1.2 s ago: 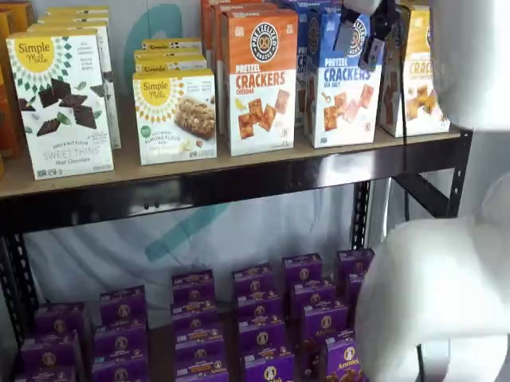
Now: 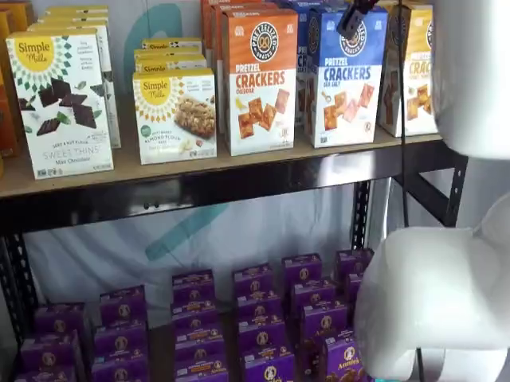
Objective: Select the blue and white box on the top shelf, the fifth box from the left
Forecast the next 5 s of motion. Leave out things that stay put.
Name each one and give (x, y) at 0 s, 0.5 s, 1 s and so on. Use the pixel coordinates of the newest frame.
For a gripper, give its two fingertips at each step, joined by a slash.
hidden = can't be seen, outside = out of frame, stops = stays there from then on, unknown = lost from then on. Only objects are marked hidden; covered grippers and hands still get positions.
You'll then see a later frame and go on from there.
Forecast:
blue and white pretzel crackers box: (345, 77) (345, 77) (345, 77) (345, 77) (346, 78) (347, 78) (347, 78) (348, 78) (348, 77) (349, 76) (356, 79)
black robot gripper: (346, 36)/(331, 20) (343, 29)/(330, 16) (344, 31)/(331, 18) (347, 35)/(333, 22) (354, 41)/(339, 27) (358, 48)/(343, 33) (359, 52)/(345, 38) (357, 54)/(346, 42) (357, 54)/(347, 42) (358, 52)/(348, 41) (366, 55)/(355, 43)

